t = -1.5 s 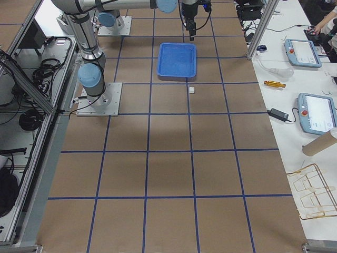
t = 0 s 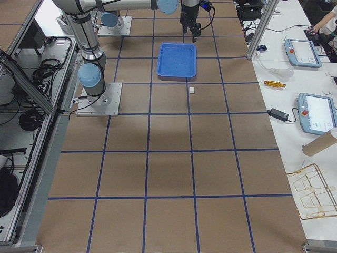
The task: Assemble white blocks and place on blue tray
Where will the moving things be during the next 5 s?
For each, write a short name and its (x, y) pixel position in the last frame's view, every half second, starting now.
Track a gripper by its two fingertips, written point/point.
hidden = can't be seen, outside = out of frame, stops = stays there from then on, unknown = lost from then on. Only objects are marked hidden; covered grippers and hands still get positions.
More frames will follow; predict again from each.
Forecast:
small white block: hidden hidden (186, 25) (186, 25) (187, 24) (188, 22) (189, 22) (185, 32) (182, 41) hidden hidden
left gripper: outside outside (190, 19)/(191, 16) (187, 23)/(189, 22) (185, 27)/(188, 27) (187, 24)/(190, 24) (187, 24)/(191, 24) (184, 33)/(187, 33) (180, 42)/(184, 42) (178, 48)/(182, 48) (177, 53)/(180, 53)
right gripper: (194, 42)/(184, 33) (203, 63)/(189, 57) (211, 82)/(194, 79) (205, 84)/(191, 82) (199, 86)/(189, 84) (197, 89)/(189, 87) (195, 90)/(189, 89) (195, 89)/(190, 88) (195, 88)/(190, 87) (191, 80)/(186, 79) (185, 69)/(180, 68)

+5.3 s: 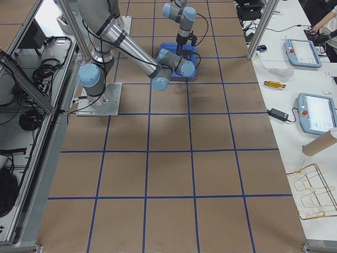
left gripper: (176, 56)/(180, 56) (175, 57)/(179, 57) (175, 57)/(178, 57) (180, 43)/(182, 42) (185, 29)/(187, 28) outside outside outside outside outside outside
right gripper: (182, 63)/(177, 62) (180, 63)/(175, 62) (178, 63)/(173, 62) (178, 62)/(173, 62) (178, 62)/(173, 62) (178, 62)/(173, 62) (178, 62)/(173, 61) (178, 62)/(173, 61) (178, 62)/(173, 61) (180, 62)/(171, 60) (185, 57)/(174, 53)

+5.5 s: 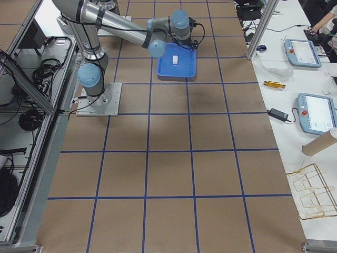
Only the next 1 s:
right gripper: (191, 51)/(178, 45) (187, 46)/(178, 39) (184, 42)/(178, 33)

